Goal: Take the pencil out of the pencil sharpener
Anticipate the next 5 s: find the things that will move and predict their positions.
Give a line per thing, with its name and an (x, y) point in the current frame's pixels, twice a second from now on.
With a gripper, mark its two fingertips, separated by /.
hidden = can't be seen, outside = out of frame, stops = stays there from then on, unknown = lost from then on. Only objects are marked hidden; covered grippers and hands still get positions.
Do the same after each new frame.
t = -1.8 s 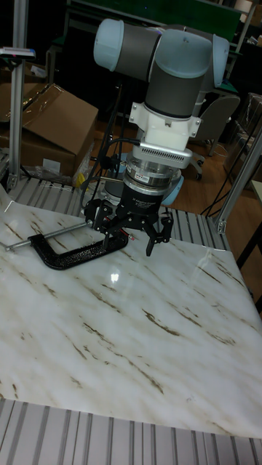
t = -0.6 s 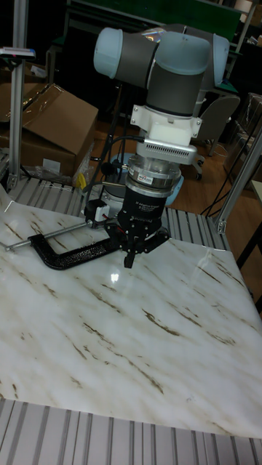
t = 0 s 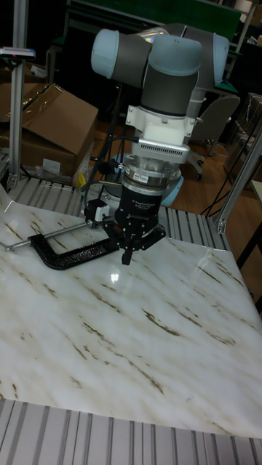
black two-finger gripper: (124, 263)/(127, 264) (121, 264)/(124, 265) (121, 264)/(124, 264) (121, 263)/(124, 264) (128, 249)/(131, 250) (126, 244)/(132, 244) (123, 239)/(132, 239) (122, 231)/(133, 230) (118, 229)/(129, 228) (114, 227)/(126, 227) (111, 226)/(123, 226)

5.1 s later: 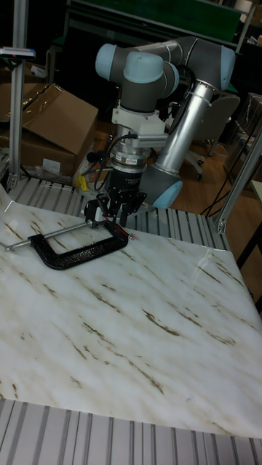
black two-finger gripper: (110, 226)/(123, 226) (118, 230)/(130, 229) (121, 236)/(133, 235) (122, 240)/(134, 239) (120, 240)/(133, 239) (118, 239)/(131, 238) (118, 239)/(128, 238) (119, 240)/(126, 239) (120, 241)/(124, 241) (120, 243)/(124, 243) (120, 244)/(123, 244)

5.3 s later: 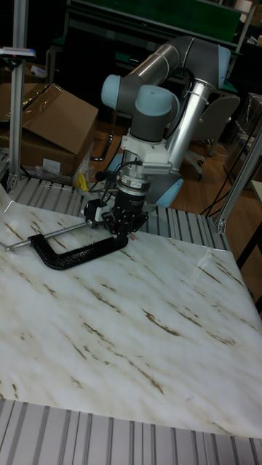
black two-finger gripper: (119, 244)/(122, 244) (118, 243)/(121, 243) (117, 244)/(121, 244) (120, 237)/(123, 237) (120, 233)/(125, 233) (120, 232)/(127, 232) (120, 231)/(129, 230) (121, 231)/(129, 231) (122, 233)/(128, 232) (123, 235)/(127, 234) (125, 238)/(128, 236)

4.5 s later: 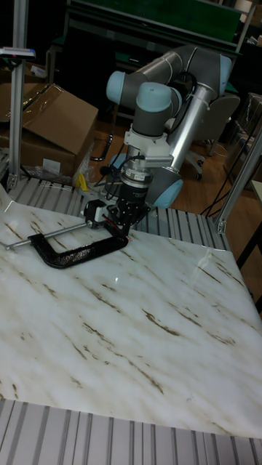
red pencil: (115, 227) (116, 228) (118, 230) (122, 231) (131, 232) (120, 231) (108, 230) (107, 232) (109, 237) (102, 244) (96, 252)
black two-finger gripper: (123, 235)/(127, 234) (125, 238)/(128, 236) (126, 240)/(130, 239) (130, 242)/(134, 241) (136, 243)/(140, 242) (123, 242)/(127, 242) (110, 241)/(114, 242) (106, 243)/(110, 243) (104, 249)/(109, 250) (97, 257)/(102, 258) (90, 266)/(95, 266)

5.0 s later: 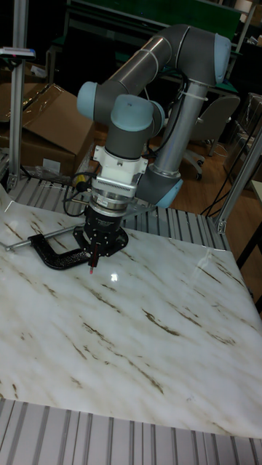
red pencil: (96, 252) (98, 246) (100, 241) (103, 237) (102, 238) (99, 250) (96, 271) (95, 286) (95, 294) (95, 302) (95, 304)
black two-finger gripper: (90, 266)/(95, 266) (92, 261)/(97, 261) (94, 256)/(100, 256) (97, 252)/(102, 253) (96, 254)/(102, 255) (94, 266)/(100, 267) (91, 286)/(97, 287) (89, 299)/(95, 301) (89, 304)/(97, 305) (89, 308)/(98, 310) (89, 303)/(97, 304)

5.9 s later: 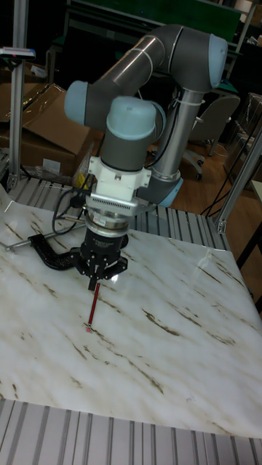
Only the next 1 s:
black two-finger gripper: (90, 289)/(93, 290) (84, 281)/(87, 282) (76, 272)/(79, 273)

